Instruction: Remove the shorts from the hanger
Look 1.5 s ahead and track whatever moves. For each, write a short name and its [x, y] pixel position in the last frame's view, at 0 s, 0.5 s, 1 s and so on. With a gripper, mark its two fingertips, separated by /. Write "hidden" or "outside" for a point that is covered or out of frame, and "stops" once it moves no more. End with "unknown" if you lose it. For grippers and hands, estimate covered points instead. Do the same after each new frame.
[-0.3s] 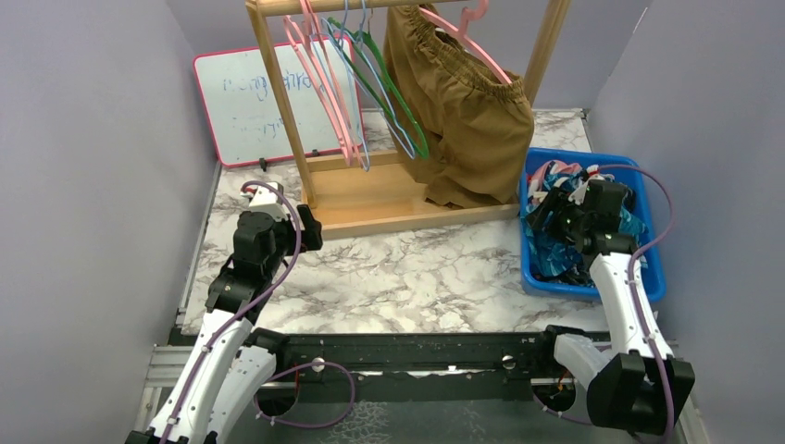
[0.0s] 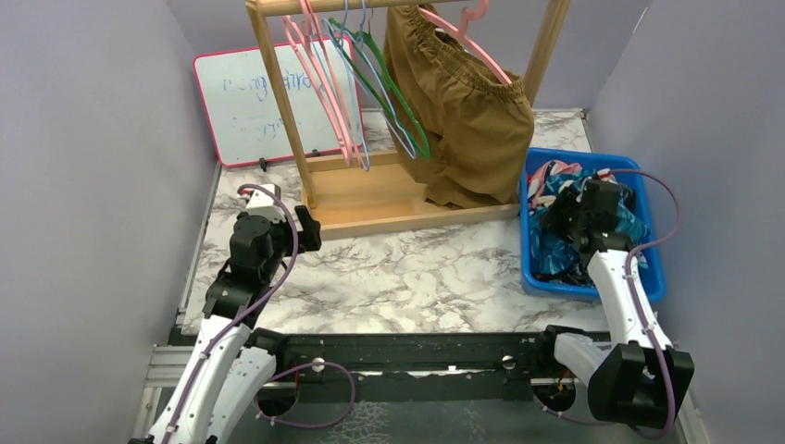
robot's left gripper: [280, 225]/[317, 222] [280, 226]/[317, 222] [270, 226]/[307, 218] [240, 220]/[280, 207]
robot's right gripper: [543, 218]/[560, 228] [546, 194]/[570, 208] [537, 176]/[565, 180] [533, 188]/[567, 173]

